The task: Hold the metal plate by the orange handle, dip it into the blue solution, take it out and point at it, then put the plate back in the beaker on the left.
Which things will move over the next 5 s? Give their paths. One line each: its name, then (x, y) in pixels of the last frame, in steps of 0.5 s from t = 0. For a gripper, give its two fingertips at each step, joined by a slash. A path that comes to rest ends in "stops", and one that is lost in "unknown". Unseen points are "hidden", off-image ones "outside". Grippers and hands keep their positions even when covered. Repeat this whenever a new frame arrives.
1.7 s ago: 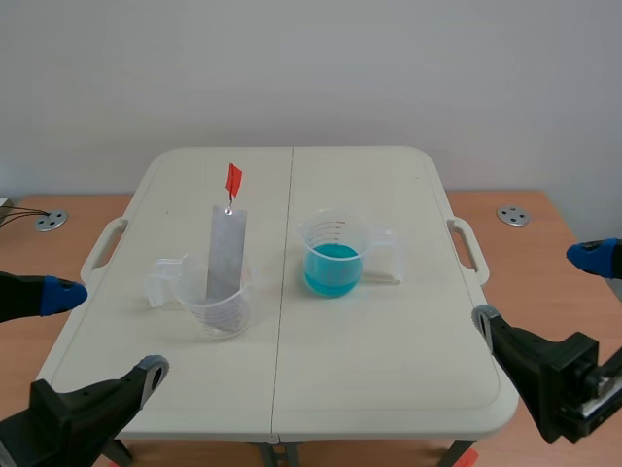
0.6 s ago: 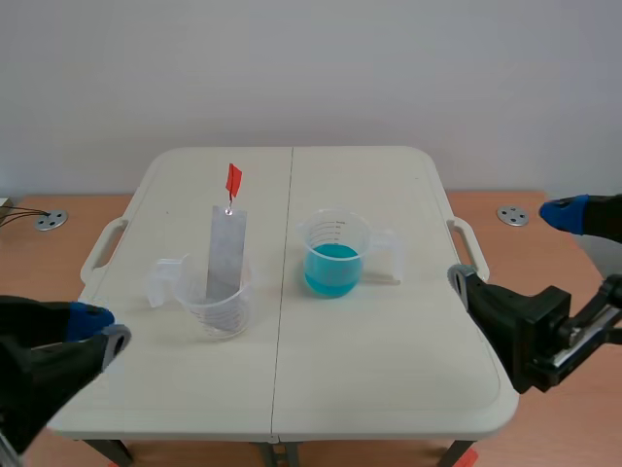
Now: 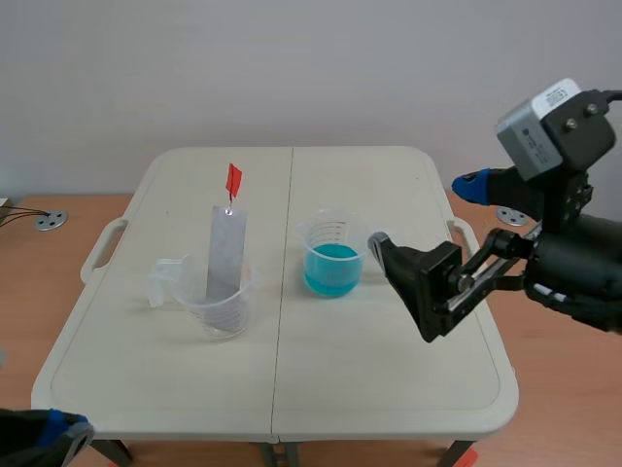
metal plate with orange handle: (225, 257) (225, 257) (225, 257) (225, 257) (225, 257) (223, 257) (219, 256) (206, 253) (197, 234) (195, 200) (216, 167)
robot's left gripper: (82, 435)/(82, 435) outside outside stops
robot's right gripper: (382, 239)/(459, 191) (307, 219)/(380, 178) (268, 216)/(335, 181) (212, 203)/(277, 170) (178, 205)/(244, 174) (196, 197)/(230, 181) (213, 188)/(214, 188) (190, 181)/(191, 181) (183, 160)/(184, 159) (181, 124)/(183, 123) (201, 86)/(202, 85)

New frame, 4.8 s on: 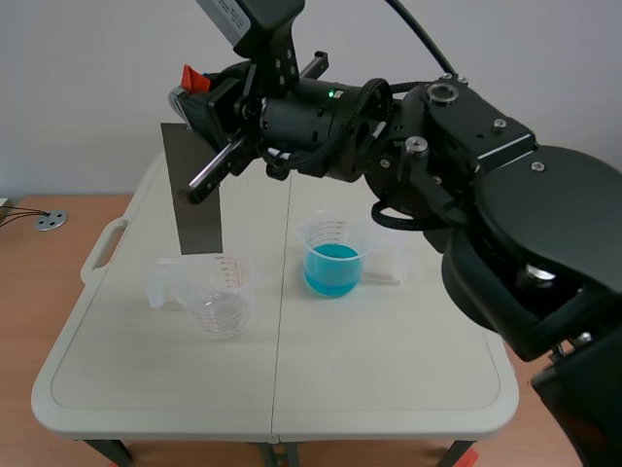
metal plate with orange handle: (194, 178) (248, 151) (302, 124) (337, 116) (338, 116) (338, 117) (338, 117) (337, 117) (337, 117) (338, 120) (341, 141)
robot's left gripper: outside outside outside (57, 409)/(57, 409) (183, 285)/(183, 285) (260, 227)/(260, 227) (293, 200)/(293, 200) (299, 205)/(299, 205) (296, 204)/(296, 204) (154, 241)/(154, 241) outside
robot's right gripper: (181, 97)/(182, 96) (236, 72)/(238, 71) (297, 34)/(299, 33) (338, 29)/(339, 29) (342, 31)/(343, 30) (342, 30)/(343, 29) (342, 30)/(343, 29) (341, 30)/(343, 29) (341, 30)/(343, 29) (342, 32)/(343, 31) (344, 64)/(345, 63)

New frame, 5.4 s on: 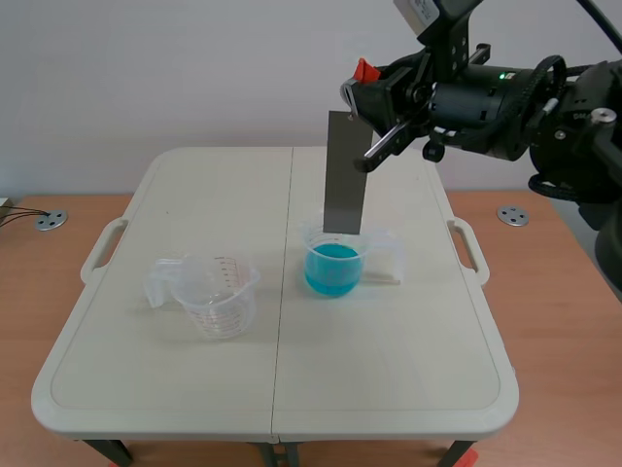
metal plate with orange handle: (348, 162) (345, 184) (342, 206) (339, 224) (339, 224) (339, 224) (339, 224) (339, 224) (339, 224) (335, 212) (335, 188)
robot's right gripper: (351, 88)/(352, 88) (357, 126)/(358, 125) (345, 160)/(346, 159) (346, 175)/(347, 175) (346, 175)/(347, 175) (346, 175)/(347, 175) (346, 175)/(348, 175) (346, 175)/(348, 175) (346, 175)/(347, 175) (341, 161)/(342, 161) (335, 130)/(336, 129)

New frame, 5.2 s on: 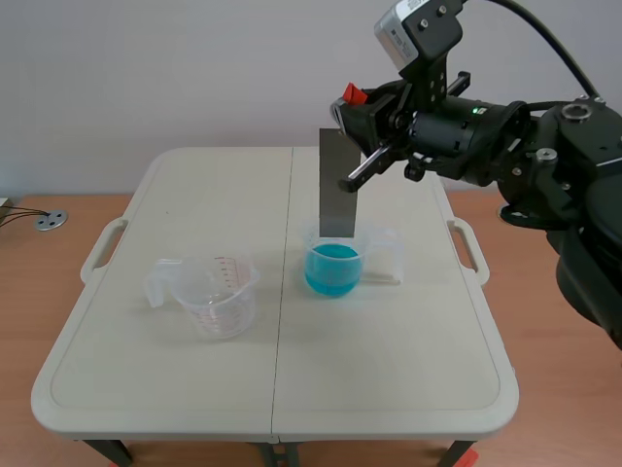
metal plate with orange handle: (339, 174) (332, 139) (333, 119) (336, 112) (333, 114) (332, 114) (332, 114) (332, 114) (329, 112) (320, 109) (256, 112)
robot's left gripper: outside outside (74, 240)/(74, 240) (224, 205)/(224, 205) (273, 201)/(273, 201) (288, 197)/(288, 197) (287, 198)/(287, 198) (182, 191)/(182, 191) (12, 297)/(12, 297) outside outside
robot's right gripper: (340, 107)/(341, 106) (333, 62)/(334, 61) (335, 25)/(337, 24) (338, 23)/(340, 22) (338, 26)/(339, 25) (337, 25)/(339, 24) (337, 25)/(339, 24) (337, 25)/(339, 24) (337, 24)/(339, 24) (330, 18)/(331, 17) (257, 11)/(258, 10)

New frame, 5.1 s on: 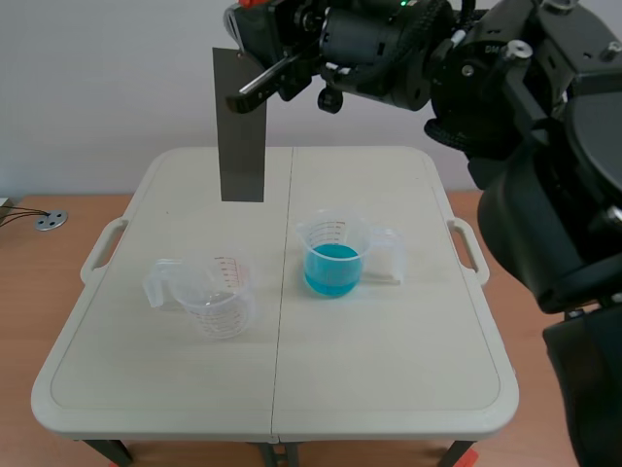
metal plate with orange handle: (241, 113) (167, 138) (166, 166) (182, 182) (186, 201) (195, 231) (205, 255) (214, 266) (216, 267) (218, 264) (219, 259)
robot's right gripper: (234, 16)/(235, 16) (143, 33)/(145, 32) (138, 69)/(140, 68) (155, 92)/(157, 91) (165, 120)/(167, 119) (182, 157)/(184, 156) (194, 190)/(195, 189) (201, 204)/(202, 203) (201, 208)/(205, 206) (198, 210)/(214, 200) (162, 219)/(237, 178)

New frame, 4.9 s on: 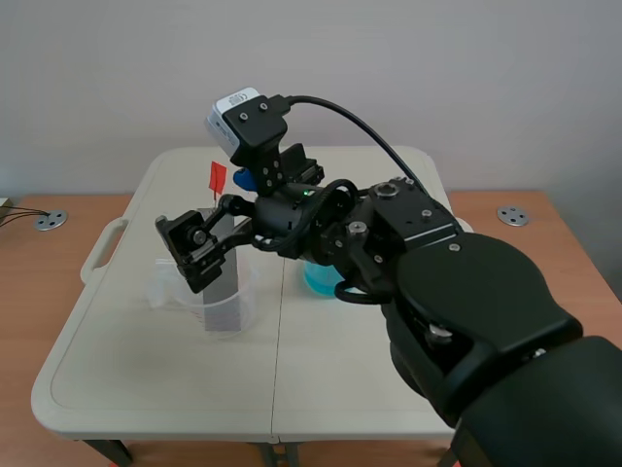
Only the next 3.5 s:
robot's left gripper: outside outside outside outside/(87, 237) (82, 152)/(169, 219) (104, 172)/(182, 242) stops
robot's right gripper: (164, 220)/(237, 179) (196, 210)/(268, 169) (275, 200)/(347, 155) (365, 216)/(434, 173) (421, 244)/(492, 200) (429, 256)/(500, 210) (429, 261)/(500, 214) (429, 261)/(500, 214)

